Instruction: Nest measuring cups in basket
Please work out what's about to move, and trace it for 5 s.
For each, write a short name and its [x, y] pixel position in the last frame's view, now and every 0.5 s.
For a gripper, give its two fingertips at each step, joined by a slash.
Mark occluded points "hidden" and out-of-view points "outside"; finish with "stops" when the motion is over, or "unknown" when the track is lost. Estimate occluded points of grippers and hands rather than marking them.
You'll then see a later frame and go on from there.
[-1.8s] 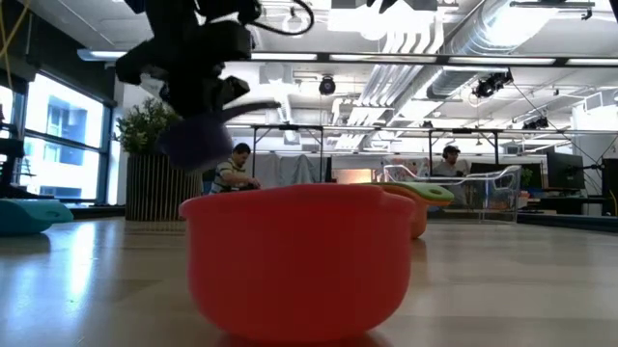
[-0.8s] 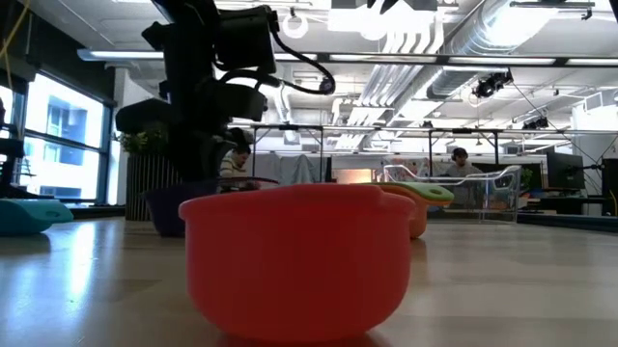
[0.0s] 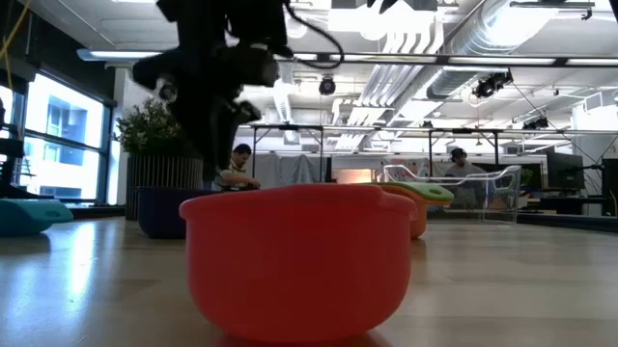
purple measuring cup: [181, 212] [181, 212] [181, 212] [181, 212] [181, 212] [181, 212] [181, 212] [181, 212] [183, 211] [204, 207] [245, 156]
robot's left gripper: [223, 168]/[213, 166] [212, 99]/[206, 92] [178, 13]/outside outside outside outside outside outside outside outside outside
robot's right gripper: [370, 8]/[380, 14] [366, 5]/[375, 12] outside outside [226, 23]/[235, 40] [197, 86]/[208, 101] [192, 145]/[204, 155] [186, 188]/[199, 194] [200, 203]/[208, 205] [220, 209]/[221, 209] [235, 157]/[236, 157]

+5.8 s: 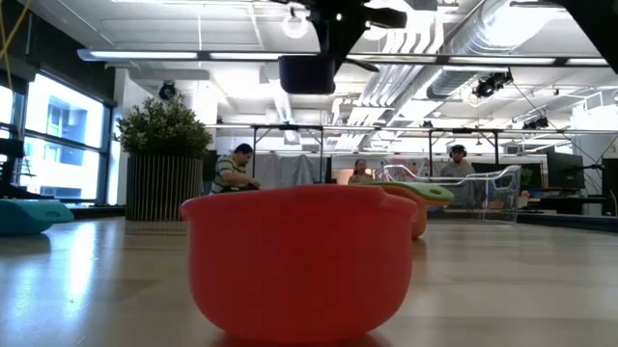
purple measuring cup: [312, 74] [329, 89] [381, 104] [409, 111] [389, 144] [391, 166] [394, 181] [396, 194] [397, 200] stops
robot's right gripper: [330, 76]/[330, 76] [343, 87]/[343, 87] [417, 94]/[417, 94] [424, 114]/[424, 114] [411, 155]/[411, 155] [418, 166]/[418, 166] [418, 177]/[420, 177] [409, 174]/[426, 177] [333, 130]/[353, 140] [343, 161]/[366, 171] [380, 179]/[404, 186]

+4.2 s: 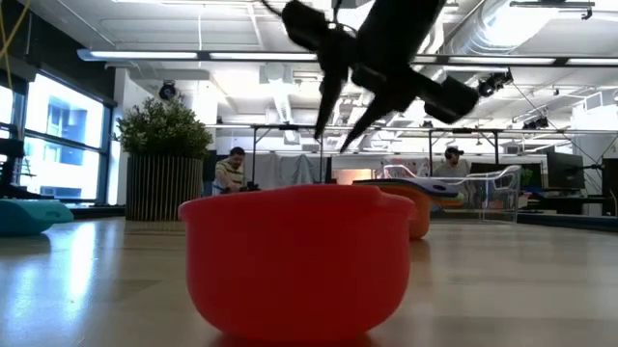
yellow measuring cup: hidden hidden hidden hidden hidden hidden hidden hidden hidden [606, 164] [469, 117]
robot's left gripper: outside outside outside outside outside outside [162, 2]/outside [166, 7]/outside stops
robot's right gripper: [318, 140]/[338, 152] [366, 174]/[390, 182] [386, 181]/[410, 187] [373, 108]/[392, 118] [495, 84]/[512, 88] outside outside outside outside outside [479, 131]/[479, 131]

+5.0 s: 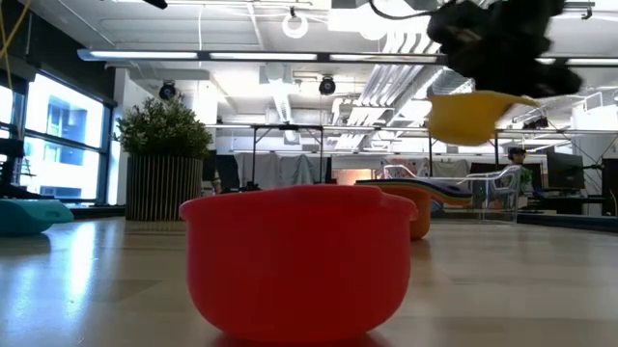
yellow measuring cup: [469, 117] [418, 90] [394, 92] [397, 123] [400, 150] [401, 171] [401, 189] [401, 195] stops
robot's right gripper: [479, 131]/[479, 131] [414, 96]/[414, 96] [399, 101]/[399, 101] [401, 137]/[401, 137] [404, 164]/[404, 164] [405, 177]/[406, 177] [399, 174]/[406, 178] [430, 148]/[437, 152] [468, 185]/[477, 187] [453, 195]/[463, 199] [460, 192]/[470, 197]

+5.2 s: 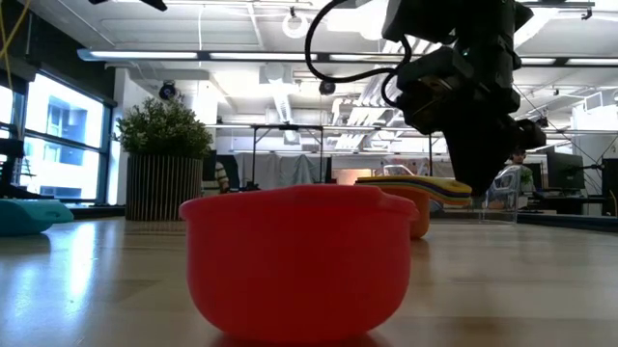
teal measuring cup: [25, 216] [25, 216] [25, 216] [25, 216] [25, 216] [25, 216] [21, 216] [22, 216] [55, 190] [177, 119] [250, 54]
robot's left gripper: [167, 10]/outside [132, 20]/[132, 8] [61, 5]/outside [11, 85]/outside outside outside outside outside [26, 210]/[25, 210] [180, 129]/[179, 129] [254, 62]/[254, 62]
robot's right gripper: [465, 191]/[474, 196] [452, 135]/[460, 140] [439, 100]/[446, 107] [440, 103]/[447, 109] [440, 103]/[447, 110] [440, 103]/[447, 109] [439, 103]/[447, 110] [439, 103]/[446, 110] [438, 104]/[446, 110] [427, 98]/[434, 105] [383, 66]/[389, 76]

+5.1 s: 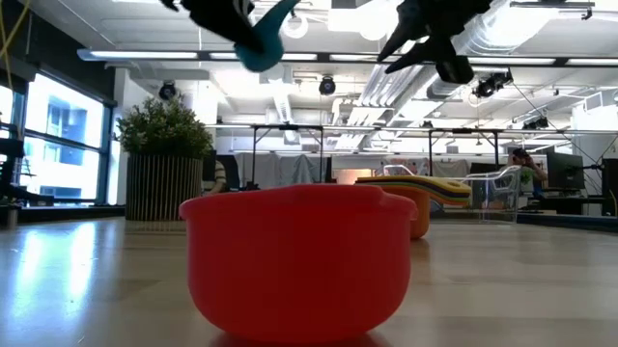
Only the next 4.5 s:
teal measuring cup: [262, 41] [284, 102] [314, 133] [372, 116] [389, 126] [388, 136] [386, 146] [385, 155] [383, 163] [383, 179]
orange measuring cup: [398, 211] [398, 211] [398, 211] [398, 211] [398, 211] [398, 211] [396, 211] [391, 211] [386, 211] [383, 211]
robot's left gripper: [263, 52]/[262, 52] [281, 114]/[281, 114] [310, 141]/[309, 141] [379, 123]/[379, 123] [388, 135]/[388, 135] [381, 152]/[381, 152] [380, 165]/[379, 165] [379, 171]/[378, 172] [371, 176]/[368, 177] [360, 173]/[356, 173]
robot's right gripper: [379, 63]/[385, 73] [377, 69]/[383, 78] [379, 76]/[385, 84] [379, 85]/[386, 92] [383, 90]/[389, 96] stops

